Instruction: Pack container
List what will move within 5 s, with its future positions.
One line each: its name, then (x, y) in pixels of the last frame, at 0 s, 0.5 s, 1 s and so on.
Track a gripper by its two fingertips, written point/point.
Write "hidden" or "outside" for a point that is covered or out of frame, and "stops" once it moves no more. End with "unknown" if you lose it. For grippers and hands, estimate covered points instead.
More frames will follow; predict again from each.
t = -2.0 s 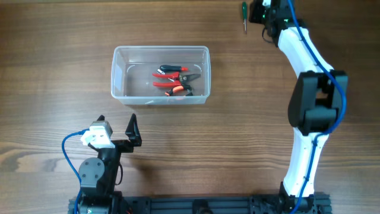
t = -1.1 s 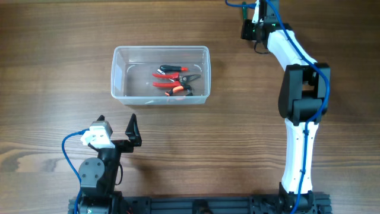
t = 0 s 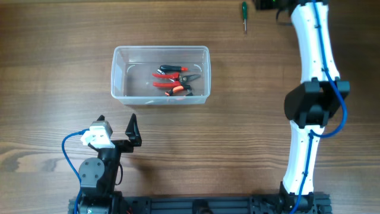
green-handled screwdriver: (245, 17) (245, 17) (245, 17) (245, 17) (245, 17) (245, 17) (245, 17) (245, 17) (245, 17) hidden (215, 32)
robot's right gripper: outside outside outside (242, 10)/(257, 10) (245, 12)/(259, 12) (239, 18)/(252, 16) (239, 18)/(252, 16) (242, 17)/(248, 16) (245, 17)/(246, 17) (250, 16)/(252, 16) (241, 12)/(244, 11)

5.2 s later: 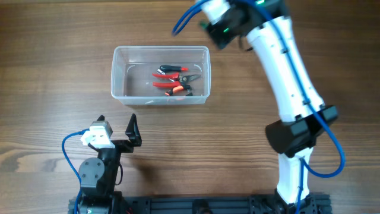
green-handled screwdriver: (215, 32) (164, 76) (158, 78) stops
robot's right gripper: (209, 36)/(211, 34) (162, 79)/(162, 77) (152, 87)/(161, 61) (170, 34)/(192, 1) (241, 43)/(270, 15) (259, 105)/(287, 87) (247, 125)/(272, 107) (251, 124)/(277, 107) (281, 121)/(310, 110) (281, 121)/(315, 106) (270, 104)/(307, 93)

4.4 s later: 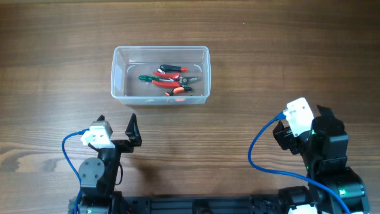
robot's right gripper: (282, 121)/(315, 106) (274, 107)/(311, 93) (262, 114)/(293, 108) (265, 113)/(296, 108) stops

